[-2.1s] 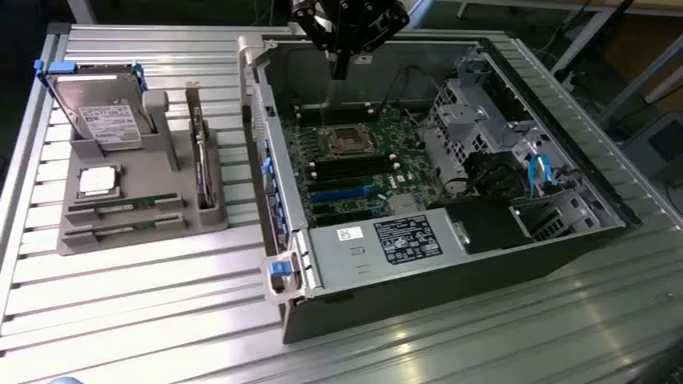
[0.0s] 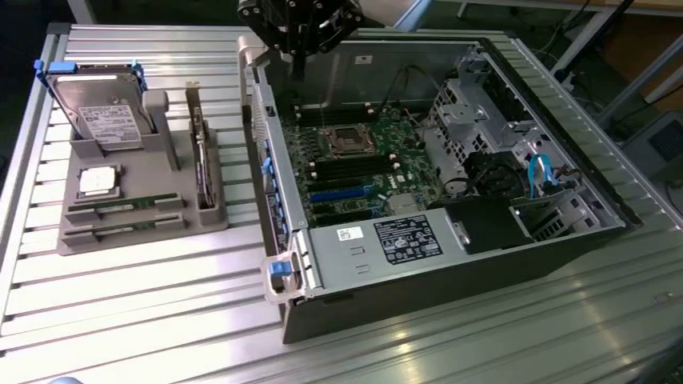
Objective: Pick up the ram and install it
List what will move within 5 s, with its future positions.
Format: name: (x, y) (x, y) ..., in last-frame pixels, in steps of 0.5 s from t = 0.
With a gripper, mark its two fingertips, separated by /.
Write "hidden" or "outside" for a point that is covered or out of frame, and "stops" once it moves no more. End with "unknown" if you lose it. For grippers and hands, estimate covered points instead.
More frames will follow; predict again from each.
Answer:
black two-finger gripper: (295, 80)/(302, 80) (230, 83)/(237, 83) (171, 85)/(178, 85) (121, 87)/(129, 87) (83, 88)/(92, 88) (76, 89)/(84, 89) (76, 89)/(84, 89) (83, 101)/(91, 101) (94, 123)/(102, 123) (93, 126)/(107, 126) (92, 130)/(111, 129)

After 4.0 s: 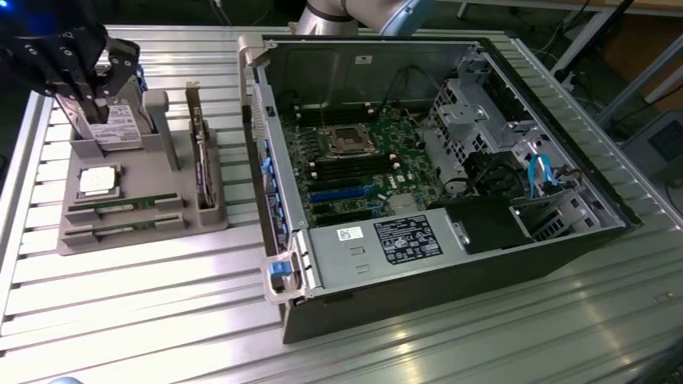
black two-finger gripper: (94, 123)/(102, 123) (93, 126)/(107, 126) (92, 130)/(111, 129) (92, 133)/(115, 132) (91, 137)/(119, 135) (94, 143)/(123, 141) (99, 150)/(127, 148) (99, 153)/(127, 148) (100, 155)/(127, 149) (101, 158)/(127, 149) (102, 161)/(127, 149)

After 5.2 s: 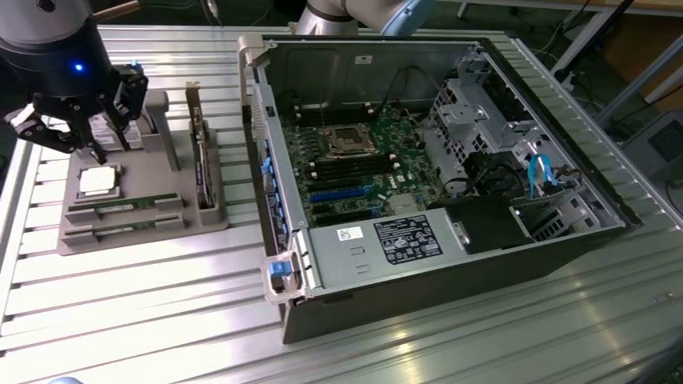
black two-finger gripper: (102, 162)/(127, 149) (104, 164)/(125, 150) (106, 167)/(123, 150) (108, 169)/(121, 151) (110, 171)/(120, 152) (113, 172)/(120, 153) (116, 173)/(121, 154) (118, 175)/(121, 155) (121, 176)/(122, 156) (121, 181)/(122, 160) (121, 187)/(122, 166)

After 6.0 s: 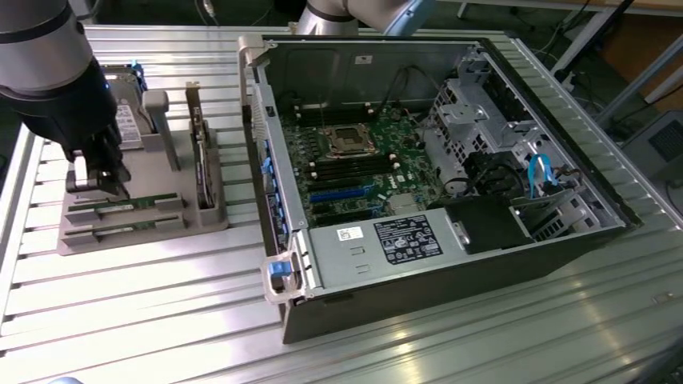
black two-finger gripper: (121, 198)/(122, 178) (123, 205)/(123, 184) (124, 212)/(125, 191) (126, 218)/(127, 197) (128, 225)/(128, 203) (130, 230)/(130, 210) (132, 234)/(132, 214) (133, 236)/(133, 217) (133, 237)/(133, 220) (133, 229)/(133, 225) (133, 227)/(133, 223)

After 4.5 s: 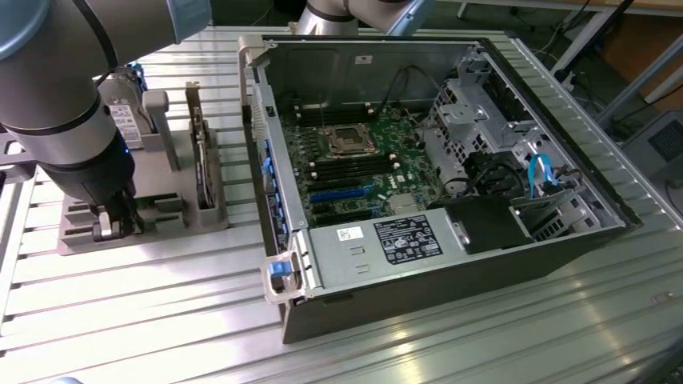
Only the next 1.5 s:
green RAM stick: (123, 228) (121, 226) (119, 221) (116, 215)
black two-finger gripper: (133, 229)/(133, 225) (133, 227)/(133, 223) (130, 223)/(130, 218) (127, 217)/(127, 212)

